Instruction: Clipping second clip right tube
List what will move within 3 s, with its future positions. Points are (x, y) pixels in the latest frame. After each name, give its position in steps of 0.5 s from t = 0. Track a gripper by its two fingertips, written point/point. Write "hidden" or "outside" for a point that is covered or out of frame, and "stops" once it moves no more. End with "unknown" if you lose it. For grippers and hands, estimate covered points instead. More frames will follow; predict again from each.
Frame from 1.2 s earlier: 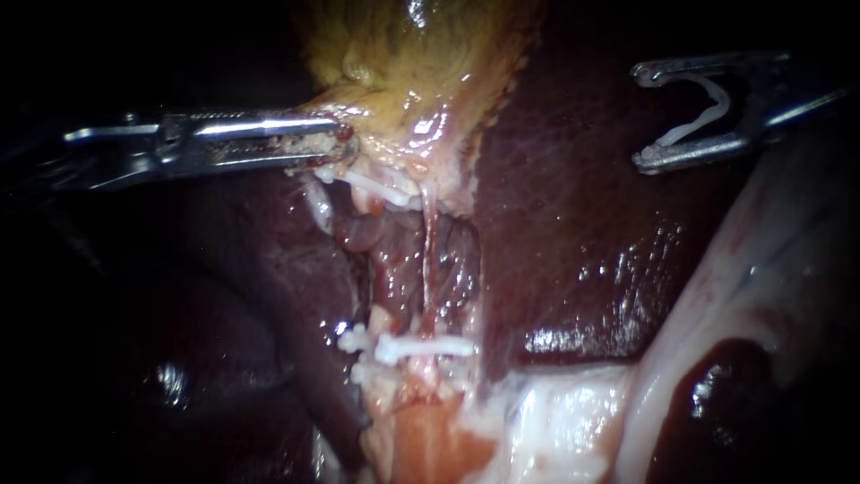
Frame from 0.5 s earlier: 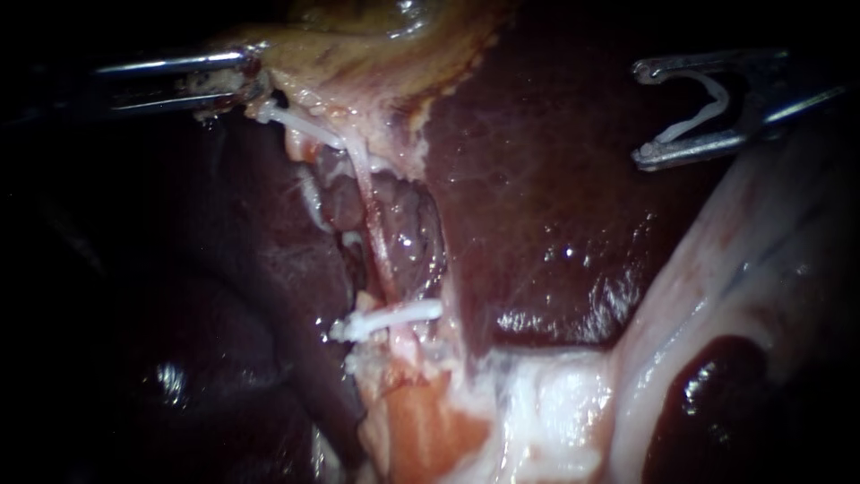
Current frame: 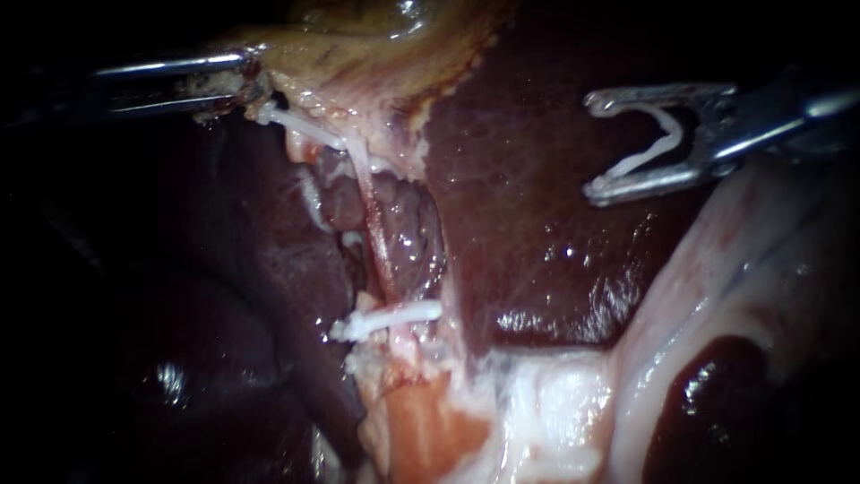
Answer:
white plastic clip: (645, 142) (524, 247) (454, 269) (414, 288) (390, 321) (385, 339) hidden
right gripper: (587, 104)/(587, 195) (469, 212)/(468, 302) (400, 238)/(397, 316) (356, 262)/(359, 335) (335, 299)/(333, 374) (323, 317)/(328, 391) (321, 327)/(325, 368)

